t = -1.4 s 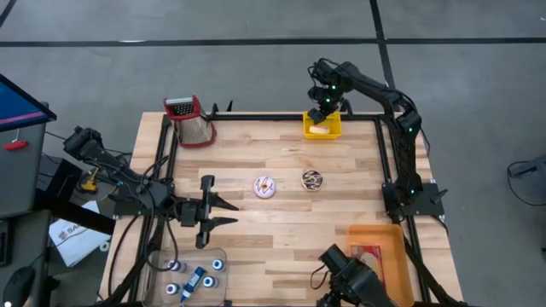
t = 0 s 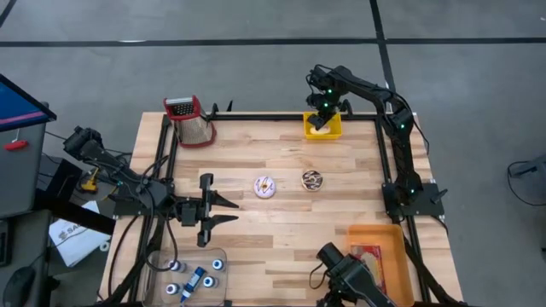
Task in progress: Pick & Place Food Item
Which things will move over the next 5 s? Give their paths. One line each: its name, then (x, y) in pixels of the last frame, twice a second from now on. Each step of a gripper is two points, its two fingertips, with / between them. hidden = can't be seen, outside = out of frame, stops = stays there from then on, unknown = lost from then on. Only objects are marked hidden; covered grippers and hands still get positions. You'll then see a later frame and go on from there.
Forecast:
robot's left gripper: (239, 209)/(239, 218) (239, 209)/(239, 218) (239, 209)/(239, 218) (239, 209)/(239, 218) (239, 209)/(239, 218) (239, 209)/(239, 218) (239, 209)/(239, 218) (240, 201)/(241, 210) (236, 213)/(235, 222) (234, 218)/(233, 228) (234, 219)/(233, 228)
robot's right gripper: (317, 129)/(322, 125) (317, 130)/(320, 127) (318, 126)/(318, 126) (314, 120)/(314, 120) (316, 118)/(316, 118) (315, 124)/(318, 119) (311, 125)/(317, 117) (311, 165)/(316, 156) (316, 171)/(324, 162) (313, 178)/(321, 170) (313, 179)/(320, 171)

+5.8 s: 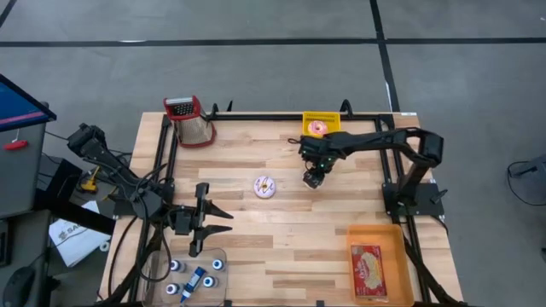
chocolate striped donut: (313, 179) (318, 144) (324, 117) (327, 116) (328, 118) (328, 121) (328, 122) (328, 123) (328, 125) hidden (328, 125)
robot's right gripper: (315, 176)/(318, 172) (324, 140)/(327, 138) (324, 116)/(327, 116) (329, 118)/(333, 118) (333, 119)/(336, 119) (331, 120)/(334, 119) (332, 124)/(335, 123) (329, 122)/(335, 120) (331, 115)/(340, 113) (306, 146)/(311, 140) (285, 169)/(290, 162)

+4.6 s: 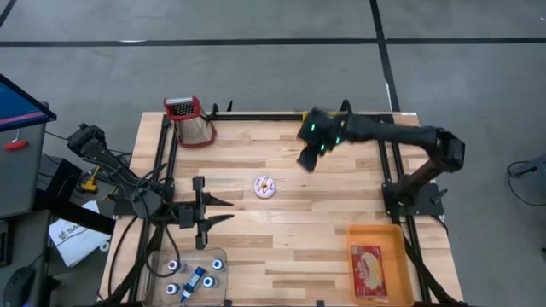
robot's right gripper: (299, 158)/(303, 151) (282, 168)/(288, 162) (272, 171)/(278, 164) (269, 179)/(276, 170) (267, 180)/(274, 171) (266, 181)/(273, 172) (269, 185)/(276, 177) (263, 185)/(270, 177) (262, 185)/(269, 176) (264, 187)/(270, 179) (274, 180)/(275, 178)

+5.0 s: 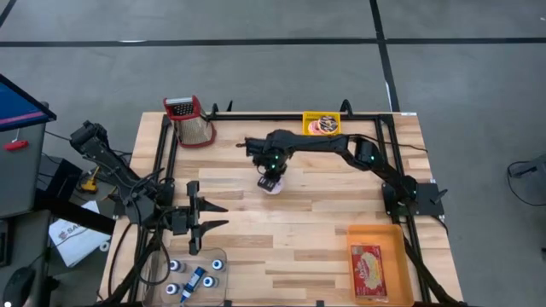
lavender frosted donut: (272, 184) (282, 138) (307, 119) (316, 118) stops
robot's left gripper: (228, 212)/(229, 222) (226, 217)/(226, 226) (225, 218)/(225, 228) (228, 214)/(228, 223) (229, 211)/(229, 220) (229, 210)/(229, 220) (218, 211)/(218, 220) (211, 200)/(210, 209) (223, 187)/(221, 195) (219, 180)/(218, 187) (220, 171)/(221, 178)
robot's right gripper: (274, 180)/(275, 178) (282, 137)/(285, 134) (307, 109)/(310, 108) (320, 116)/(323, 115) (317, 119)/(321, 117) (316, 112)/(325, 108) (306, 139)/(310, 130) (335, 185)/(331, 171) (337, 197)/(334, 184) (338, 205)/(333, 192) (339, 207)/(333, 195)

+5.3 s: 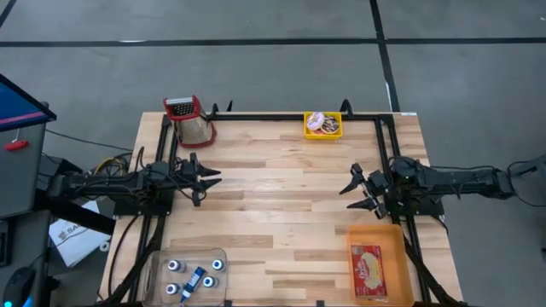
robot's right gripper: (345, 207)/(339, 194) (348, 196)/(345, 182) (342, 188)/(342, 174) stops

